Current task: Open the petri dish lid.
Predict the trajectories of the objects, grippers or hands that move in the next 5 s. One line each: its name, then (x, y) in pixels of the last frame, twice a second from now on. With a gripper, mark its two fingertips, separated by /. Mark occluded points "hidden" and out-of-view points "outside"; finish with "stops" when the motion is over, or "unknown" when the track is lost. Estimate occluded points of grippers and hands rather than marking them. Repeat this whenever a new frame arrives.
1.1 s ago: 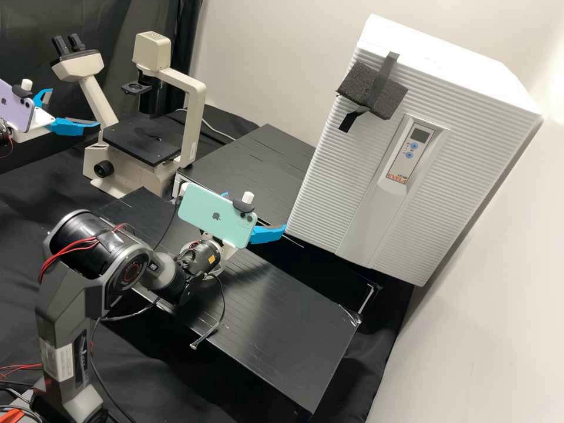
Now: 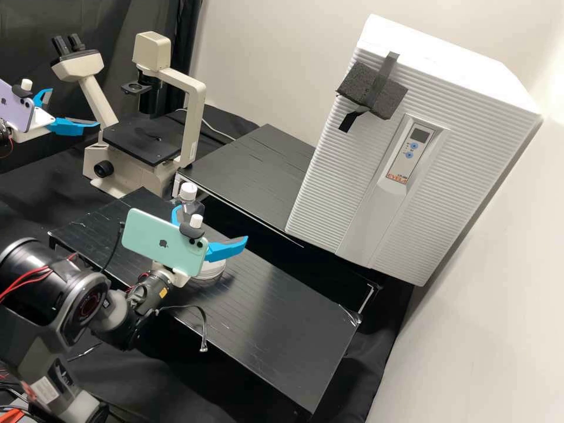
clear petri dish lid: (203, 258) (203, 258) (203, 258) (203, 258) (203, 258) (203, 258) (203, 257) (207, 255) (209, 257) (210, 263) (220, 266)
robot's right gripper: (243, 243)/(181, 212) (237, 248)/(173, 215) (243, 255)/(181, 220) (246, 262)/(185, 226) (246, 268)/(186, 233) (245, 267)/(185, 232) (235, 263)/(172, 230) (243, 269)/(182, 237) (245, 272)/(184, 236) (250, 282)/(191, 244) (249, 279)/(204, 251)

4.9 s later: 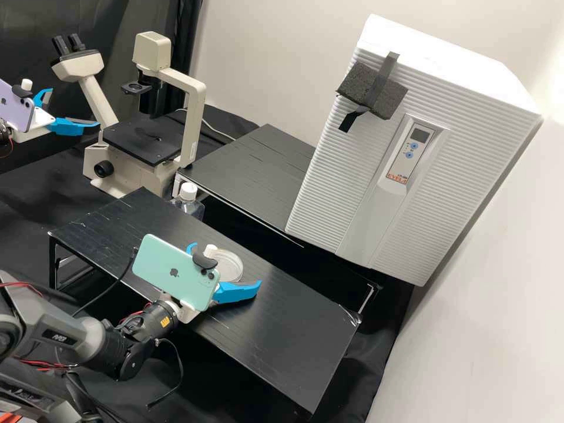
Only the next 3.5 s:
clear petri dish lid: (220, 266) (220, 265) (217, 262) (210, 257) (225, 263) (250, 287) (263, 298) (263, 299)
robot's right gripper: (256, 287)/(197, 249) (247, 273)/(201, 246) (245, 271)/(200, 244) (239, 265)/(192, 239) (248, 271)/(201, 243) (279, 311)/(241, 271) (290, 328)/(241, 273) (291, 325)/(241, 272)

